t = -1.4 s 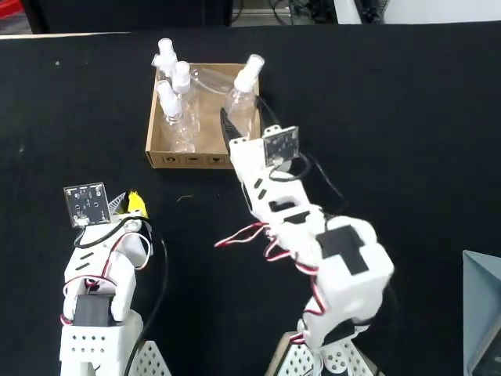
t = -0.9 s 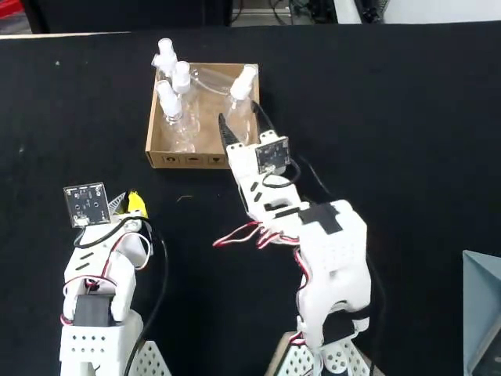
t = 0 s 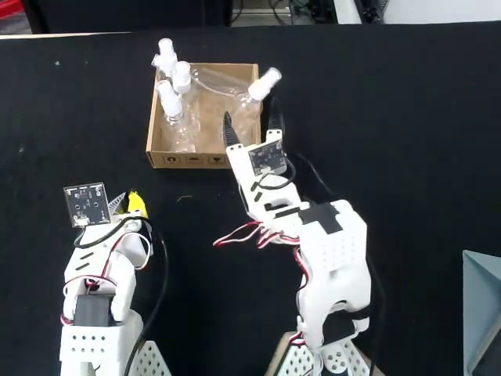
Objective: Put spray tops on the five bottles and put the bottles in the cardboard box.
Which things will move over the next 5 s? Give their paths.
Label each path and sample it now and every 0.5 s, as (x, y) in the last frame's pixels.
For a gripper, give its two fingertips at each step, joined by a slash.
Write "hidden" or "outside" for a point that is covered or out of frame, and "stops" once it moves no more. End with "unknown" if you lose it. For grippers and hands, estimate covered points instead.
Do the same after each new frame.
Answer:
clear spray bottle: (247, 110) (244, 98) (229, 112) stops
right gripper: (227, 112)/(275, 97) (229, 117)/(274, 101) (229, 117)/(259, 102) (229, 117)/(260, 102) (232, 119)/(263, 104) (236, 120)/(268, 105) (255, 137)/(287, 121) (269, 148)/(303, 134) (276, 163)/(310, 150) (281, 179)/(315, 166) (284, 198)/(317, 187)

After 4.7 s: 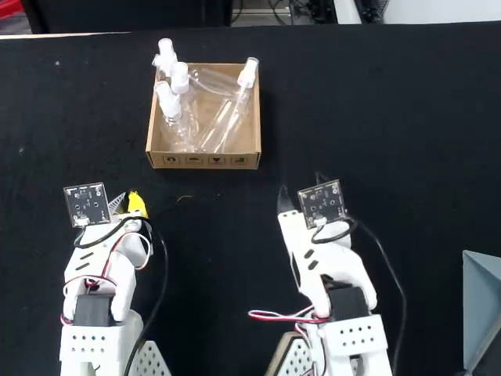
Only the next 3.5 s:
right gripper: (283, 185)/(317, 172) (284, 207)/(316, 197) (284, 237)/(308, 225) (286, 249)/(298, 242) stops

